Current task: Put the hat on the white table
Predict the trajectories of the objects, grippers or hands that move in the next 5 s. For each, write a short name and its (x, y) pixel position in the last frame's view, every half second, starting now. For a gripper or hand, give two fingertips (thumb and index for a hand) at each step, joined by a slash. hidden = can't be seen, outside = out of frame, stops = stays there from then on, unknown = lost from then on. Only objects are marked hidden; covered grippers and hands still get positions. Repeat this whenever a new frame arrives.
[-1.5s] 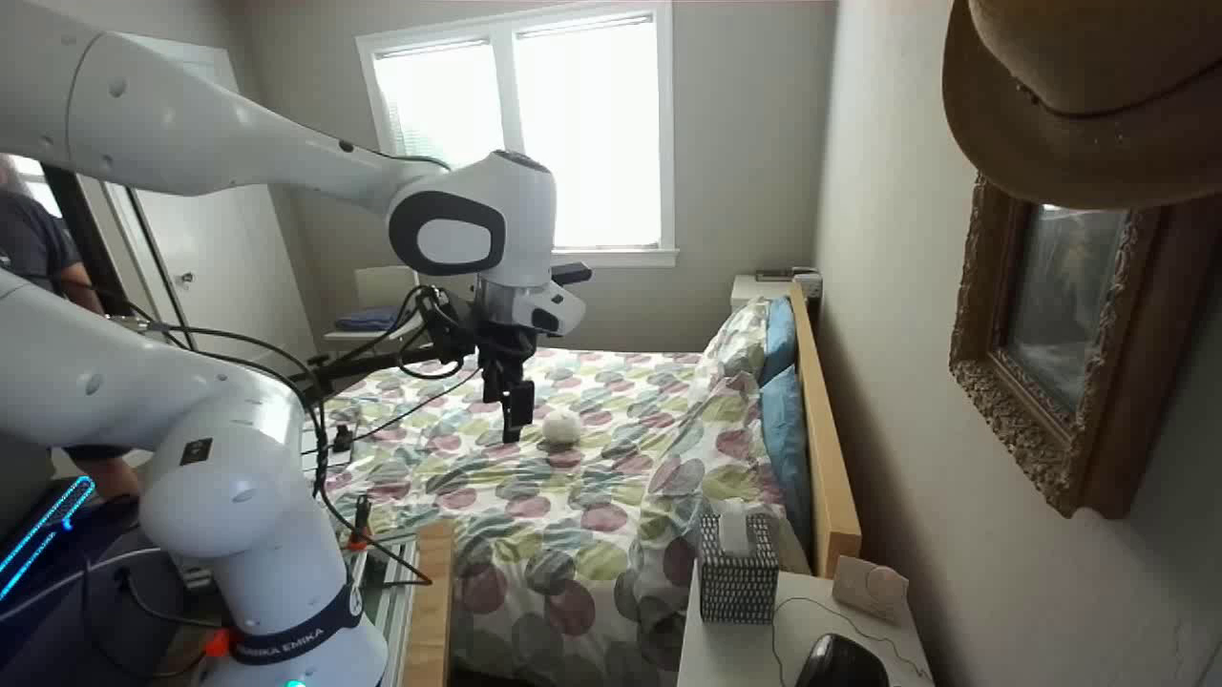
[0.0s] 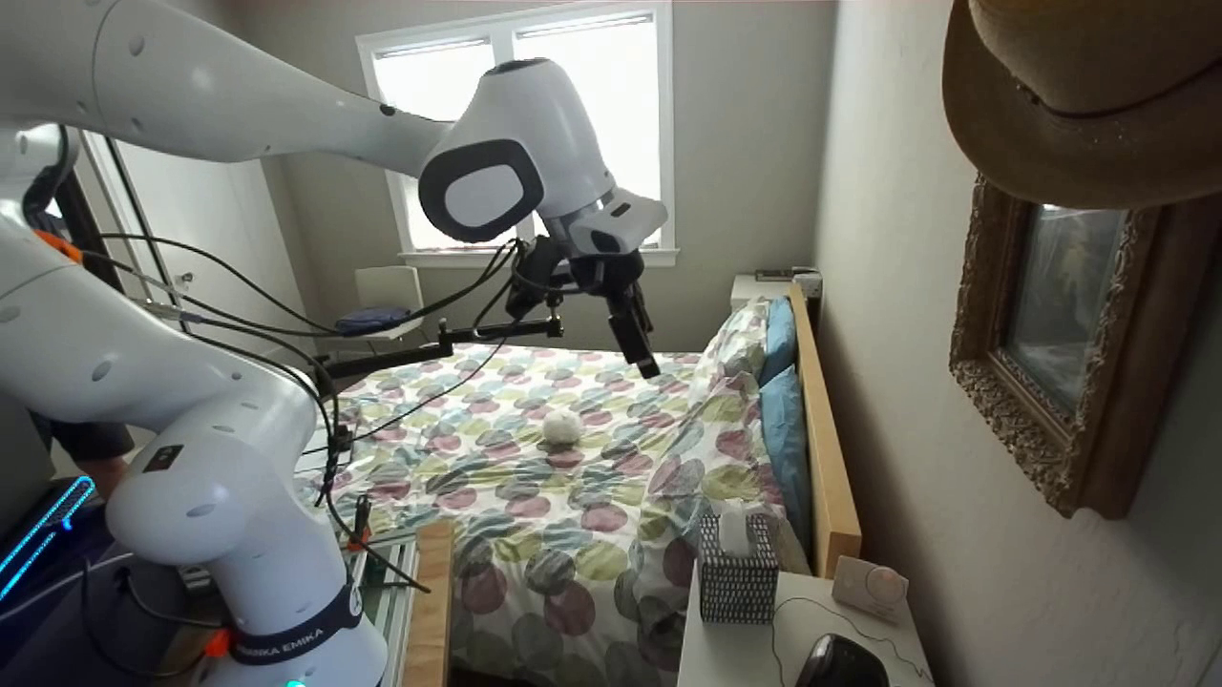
brown brimmed hat: (1107, 69) (1107, 69) (1107, 69) (1107, 69) (1107, 69) (1108, 68) (1109, 66) (1109, 65) (1078, 32) (997, 60) (895, 167)
gripper: (653, 375)/(648, 335) (761, 263)/(748, 230) (843, 124)/(828, 101) outside outside outside outside outside outside outside (772, 61)/(774, 61)

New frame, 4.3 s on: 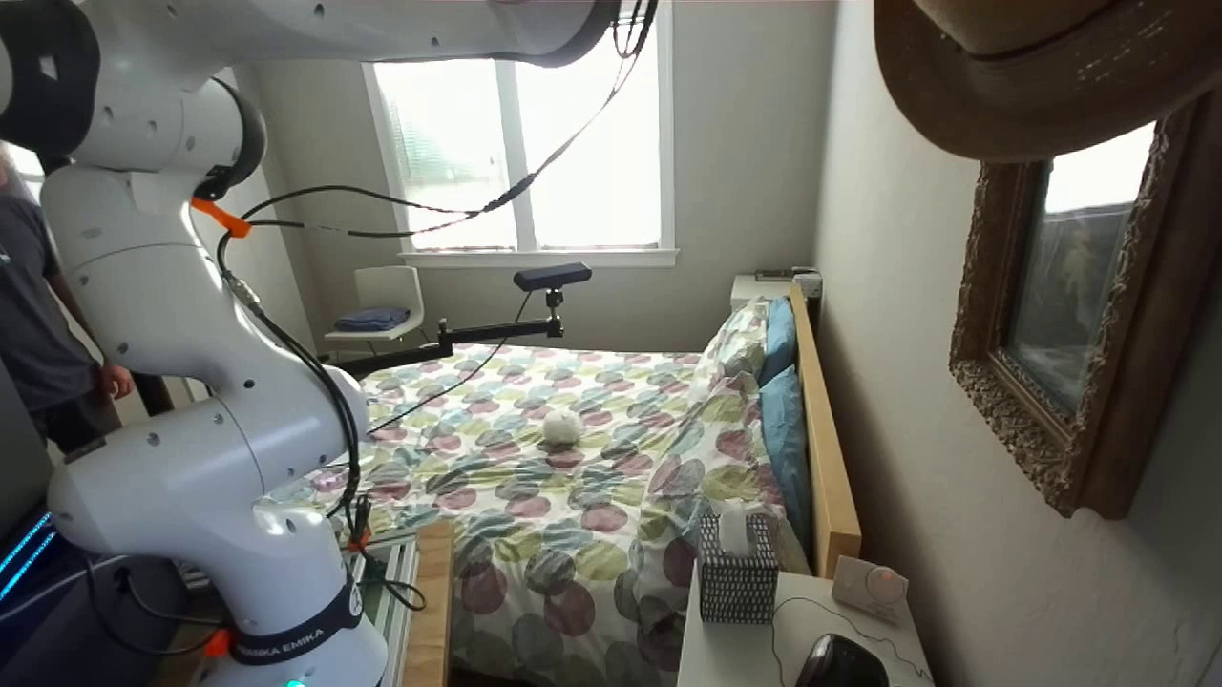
brown brimmed hat: (1050, 23) (937, 102) (850, 247) (778, 389) (762, 494) (743, 571) (753, 618) (770, 659) (784, 669) (793, 676) (794, 677)
person's hand: (132, 385)/(120, 399) outside outside outside outside (130, 376)/(122, 387) (126, 370)/(117, 383) (122, 364)/(112, 378) (120, 363)/(111, 377) (122, 365)/(112, 378) (129, 374)/(122, 386)
gripper: outside outside (740, 165)/(742, 164) (732, 321)/(734, 319) (744, 443)/(745, 440) (740, 523)/(741, 520) (737, 573)/(738, 570) (780, 637)/(780, 634) (785, 644)/(784, 641) (793, 667)/(791, 663) (802, 646)/(794, 630)

